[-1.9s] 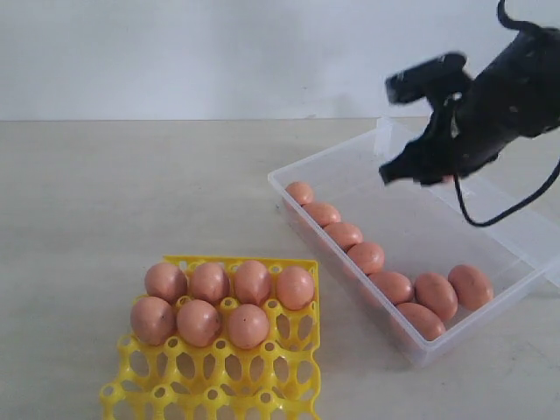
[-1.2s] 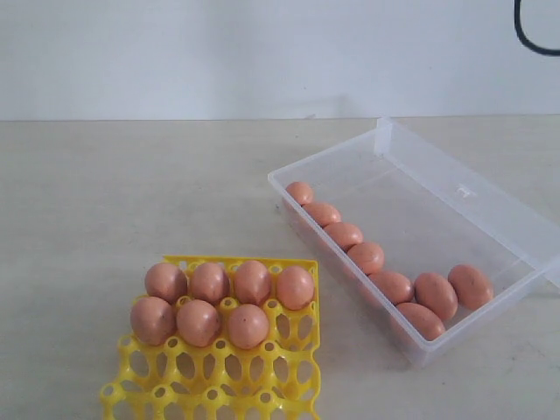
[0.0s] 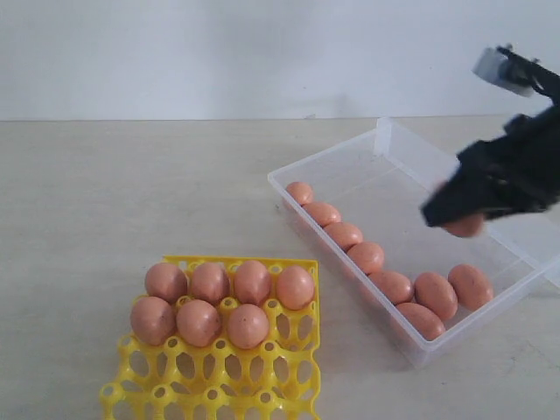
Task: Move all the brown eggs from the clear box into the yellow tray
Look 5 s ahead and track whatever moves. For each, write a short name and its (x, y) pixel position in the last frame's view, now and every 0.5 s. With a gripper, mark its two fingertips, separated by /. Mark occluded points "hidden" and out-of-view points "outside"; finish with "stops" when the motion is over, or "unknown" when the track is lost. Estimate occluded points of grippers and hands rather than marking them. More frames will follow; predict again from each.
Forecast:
brown egg: (460, 214) (316, 117) (271, 259) (328, 201) (386, 123) hidden hidden hidden (284, 276) (285, 284) (286, 298)
robot's right gripper: (420, 208)/(444, 210) (290, 144)/(310, 118) (253, 281)/(268, 256) (301, 244)/(315, 217) (380, 134)/(397, 102) outside outside (319, 169)/(342, 146) (268, 298)/(287, 269) (264, 308)/(283, 282) (267, 329)/(285, 303)

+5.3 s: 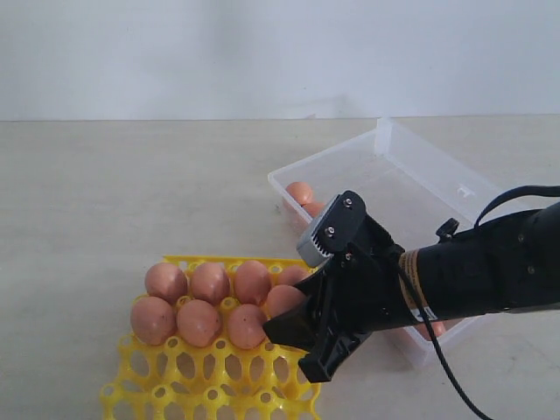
brown egg: (287, 305) (289, 313) (290, 322) (291, 328) stops
brown egg: hidden hidden hidden (343, 236) (343, 236) (345, 228) (353, 186) (362, 144) hidden hidden hidden
robot's right gripper: (269, 329)/(287, 300) (267, 328)/(287, 296) (398, 141)/(436, 123) (360, 230)/(383, 211) (337, 233)/(344, 214) (336, 248)/(343, 218) (336, 250)/(341, 226) (354, 201)/(369, 180) (349, 30)/(376, 8) outside outside

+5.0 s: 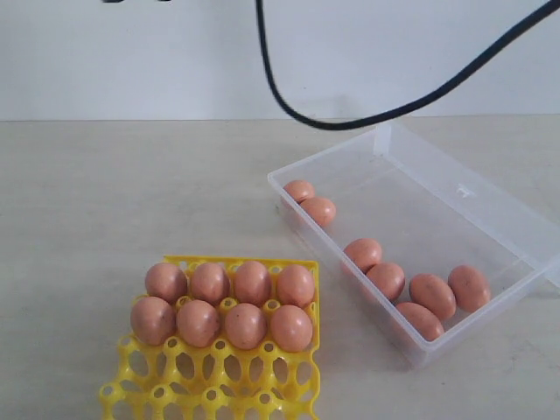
brown egg: (291, 328) (291, 328) (291, 328) hidden hidden hidden (291, 328) hidden hidden hidden (279, 351)
brown egg: hidden hidden hidden (41, 307) (74, 326) (106, 344) (132, 361) (123, 370) (118, 375) stops
yellow egg tray: (217, 343) (217, 343) (217, 343) (217, 343) (217, 343) (217, 343) (217, 343) (210, 348) (205, 352) stops
robot's right gripper: outside outside outside (19, 336)/(58, 290) (98, 361)/(135, 328) (106, 379)/(140, 345) (108, 391)/(150, 345) (112, 386)/(148, 349) (128, 373)/(132, 369) (305, 154)/(309, 153) (407, 225)/(410, 224)

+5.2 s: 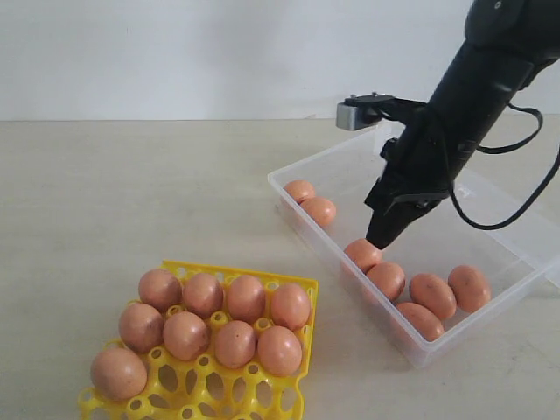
brown egg: (317, 212) (317, 212) (317, 212) (317, 212) (318, 211) (302, 202) (342, 145) (382, 87) (297, 170) (213, 253) (128, 335)
brown egg: (362, 255) (362, 255) (362, 255) (362, 255) (362, 255) (348, 263) stops
brown egg: (469, 288) (469, 288) (469, 288) (469, 288) (469, 288) (455, 296) stops
brown egg: (385, 282) (385, 282) (385, 282) (385, 282) (385, 282) (370, 291) stops
brown egg: (432, 297) (432, 297) (432, 297) (432, 297) (432, 297) (417, 304) stops
brown egg: (298, 194) (298, 194) (298, 194) (298, 194) hidden (283, 199) stops
brown egg: (418, 322) (418, 322) (418, 322) (418, 322) (418, 322) (403, 332) stops
clear plastic box: (417, 238) (417, 238) (417, 238) (417, 238) (417, 238) (403, 244) stops
robot's right gripper: (375, 241)/(377, 240) (357, 258)/(372, 232) (335, 206)/(346, 161) (326, 216)/(323, 167) (327, 230)/(320, 184) (311, 220)/(318, 194) (278, 124)/(302, 108) (373, 110)/(405, 89) outside outside (101, 372)/(144, 339)

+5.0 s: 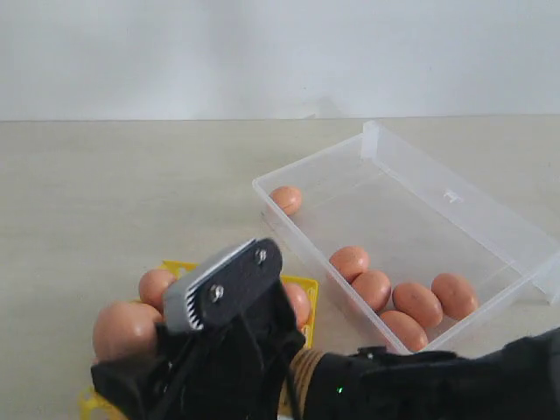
brown egg: (128, 335) (139, 362) (136, 363) (149, 368) (155, 377) (150, 378) hidden hidden (170, 384) stops
robot's right gripper: (101, 372)/(144, 339) (117, 403)/(157, 371) (123, 407)/(162, 376) (132, 406)/(171, 377) (136, 414)/(179, 380) (131, 408)/(172, 367) (136, 395)/(175, 353) (105, 239)/(155, 201) (413, 130)/(425, 128) (538, 133)/(551, 129) outside

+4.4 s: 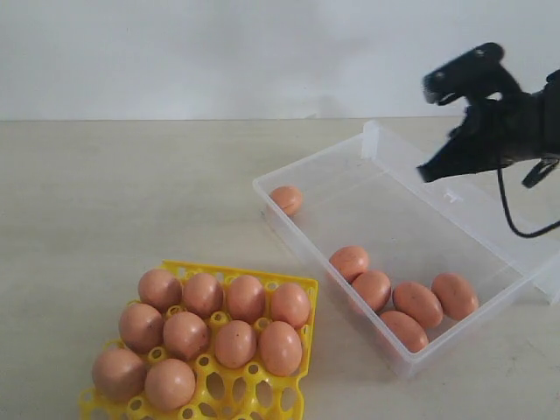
brown egg: (348, 263) (348, 263) (348, 263) (348, 263) (348, 263) (342, 261) (332, 256) hidden hidden (304, 241) (312, 239)
brown egg: (455, 296) (455, 296) (455, 296) (455, 296) (455, 296) (455, 296) hidden (426, 236) (412, 224) (397, 212) (391, 212)
brown egg: (370, 291) (370, 291) (370, 291) (370, 291) (370, 291) (366, 295) (360, 302) (362, 303) (361, 303) (361, 304) (360, 299)
brown egg: (417, 304) (417, 304) (417, 304) (417, 304) (417, 304) (416, 307) (421, 314) (431, 320) stops
brown egg: (285, 200) (285, 200) (285, 200) (285, 200) (285, 200) (283, 202) (282, 208) (284, 214) (282, 212) (280, 210) (281, 204)
brown egg: (403, 332) (403, 332) (403, 332) (403, 332) (403, 332) (401, 335) (399, 341) (400, 343) (400, 343) (400, 343) (397, 338)
robot's right gripper: (452, 150)/(462, 145) outside (377, 124)/(377, 124) (453, 204)/(457, 204) (344, 199)/(379, 213) (367, 238)/(405, 255) (320, 252)/(349, 281) (301, 228)/(330, 231) (308, 206)/(337, 203) (306, 226)/(330, 208) (290, 231)/(318, 216)

